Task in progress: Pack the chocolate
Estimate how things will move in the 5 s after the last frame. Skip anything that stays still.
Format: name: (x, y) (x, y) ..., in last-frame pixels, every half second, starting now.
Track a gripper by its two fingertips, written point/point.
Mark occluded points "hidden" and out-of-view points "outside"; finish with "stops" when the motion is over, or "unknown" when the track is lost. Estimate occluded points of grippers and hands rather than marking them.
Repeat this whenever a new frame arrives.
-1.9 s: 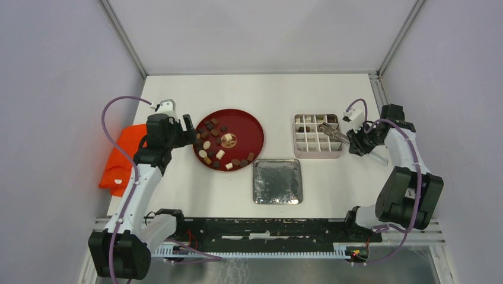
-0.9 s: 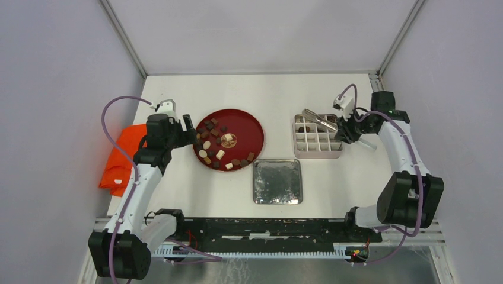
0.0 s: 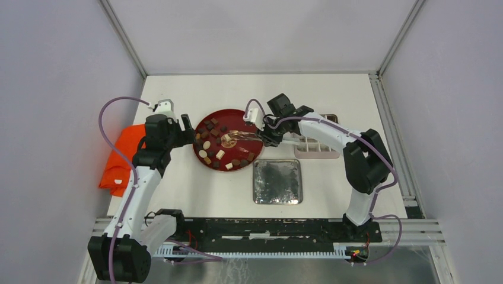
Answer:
metal tongs with white handle: (265, 139) (263, 139) (260, 139) (257, 139) (256, 139) (265, 137) (308, 133) (359, 135) (365, 143) stops
dark chocolate piece: (225, 128) (225, 128) (225, 128) (225, 128) (225, 129) (233, 129) (276, 121) (331, 116) (335, 124) (332, 127) (332, 129)
robot's right gripper: (265, 144)/(267, 139) (263, 147)/(265, 140) (260, 148)/(263, 141) (256, 146)/(259, 138) (257, 146)/(259, 141) (259, 144)/(261, 139) (306, 135)/(309, 130) (362, 143)/(367, 139) (360, 151)/(365, 148) stops

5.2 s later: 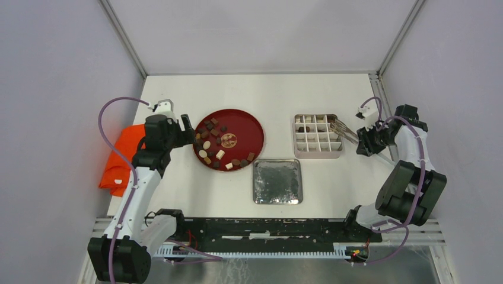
metal tongs with white handle: (363, 144) (359, 137) (329, 130) (291, 130) (270, 134) (259, 139) (257, 139) (255, 140) (252, 139) stops
robot's right gripper: (357, 151)/(363, 147) (357, 143)/(362, 140) (324, 135)/(327, 130) (289, 137)/(290, 132) (268, 141)/(269, 136) (257, 143)/(257, 137) (257, 146)/(258, 140) (254, 145)/(255, 138) (252, 146)/(253, 138) stops

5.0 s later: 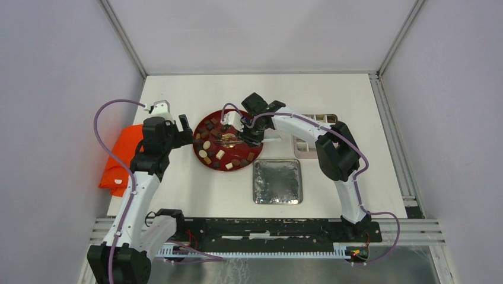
metal tongs with white handle: (249, 140) (273, 136) (311, 132) (335, 146) (339, 149) (338, 148) (336, 147) (313, 145) (275, 142) (257, 140) (254, 139)
dark chocolate piece: (219, 141) (238, 132) (275, 119) (297, 133) (301, 137) (300, 138) (299, 139) hidden (299, 140) stops
robot's right gripper: (249, 146)/(250, 140) (270, 142)/(271, 135) (306, 139)/(309, 133) (336, 152)/(340, 146) (335, 157)/(338, 152) (334, 156)/(337, 151) (333, 156)/(337, 150) (319, 150)/(321, 145) (271, 149)/(271, 143) (259, 142)/(259, 136) (252, 146)/(254, 140)

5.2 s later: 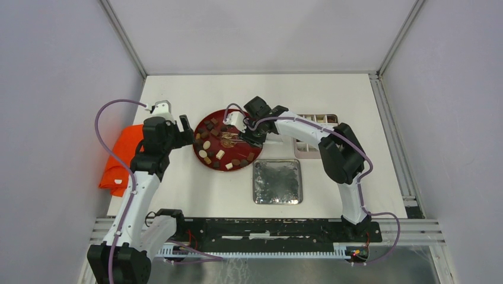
metal tongs with white handle: (252, 139) (249, 137) (246, 136) (249, 135) (279, 133) (332, 135) (347, 142) (349, 146) (351, 137) (353, 129) (354, 130)
brown square chocolate: (215, 133) (215, 133) (215, 132) (218, 130) (245, 123) (299, 117) (313, 124) (314, 127) (312, 129) stops
robot's left gripper: (171, 135)/(192, 131) (171, 135)/(192, 131) (171, 135)/(192, 131) (171, 135)/(192, 131) (171, 135)/(192, 131) (170, 135)/(192, 131) (171, 135)/(192, 131) (176, 135)/(196, 131) (240, 137)/(255, 132) (287, 133)/(299, 130) (295, 128)/(302, 127)
robot's right gripper: (252, 146)/(253, 139) (248, 144)/(250, 137) (244, 141)/(246, 135) (246, 143)/(247, 137) (278, 139)/(280, 133) (331, 142)/(335, 137) (343, 149)/(347, 145) (343, 154)/(347, 149) (346, 140)/(350, 136) (348, 134)/(353, 131) (350, 136)/(355, 133)

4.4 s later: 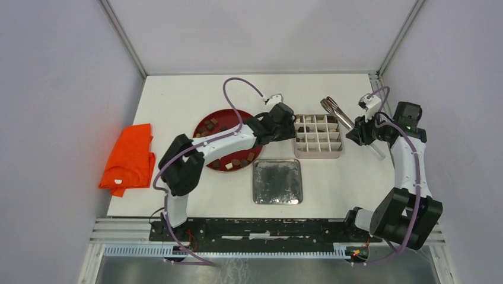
metal tongs with white handle: (353, 129) (354, 130) (355, 131) (356, 132) (362, 128) (368, 123) (367, 124) (365, 128) (363, 137) (357, 151) (350, 153)
compartmented chocolate box: (317, 137) (316, 136) (316, 136) (315, 136) (314, 130) (314, 125) (318, 126) (319, 124) (317, 135) stops
dark chocolate piece: (321, 129) (320, 129) (320, 129) (319, 129) (318, 124) (317, 121) (319, 122) (321, 118) hidden hidden (319, 130)
robot's left gripper: (283, 134)/(295, 132) (295, 129)/(302, 128) (293, 129)/(298, 129) (293, 127)/(293, 127) (290, 117)/(290, 117) (290, 116)/(290, 116) (292, 116)/(292, 116) (296, 113)/(296, 113) (293, 127)/(294, 127) (289, 127)/(299, 126) (280, 121)/(293, 122)
robot's right gripper: (347, 134)/(352, 131) (350, 136)/(355, 133) (350, 137)/(354, 134) (349, 138)/(354, 135) (359, 130)/(363, 127) (361, 127)/(365, 124) (360, 128)/(365, 124) (359, 131)/(363, 127) (356, 143)/(360, 139) (351, 160)/(355, 156) (345, 160)/(348, 155)

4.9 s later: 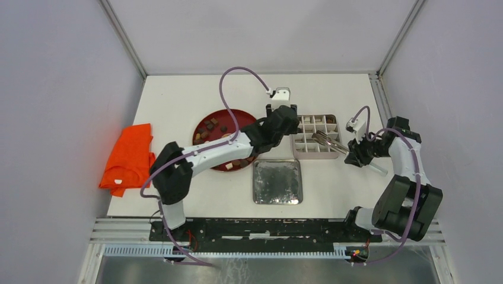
metal tongs with white handle: (351, 153) (349, 153) (349, 153) (348, 152) (339, 145) (302, 137) (266, 137) (258, 141) (256, 144) (254, 143) (250, 143)
robot's left gripper: (282, 120)/(296, 120) (263, 134)/(276, 136) (257, 138)/(271, 139) (257, 139)/(270, 140) (260, 137)/(273, 138) (217, 116)/(233, 114) (171, 119)/(192, 115) (171, 135)/(191, 132) stops
robot's right gripper: (345, 160)/(348, 156) (343, 161)/(346, 156) (343, 161)/(346, 156) (342, 161)/(346, 156) (336, 153)/(339, 148) (297, 144)/(298, 138) (263, 144)/(264, 137) (257, 148)/(257, 141) (261, 152)/(260, 145) (258, 150)/(257, 142) (254, 150)/(253, 142)

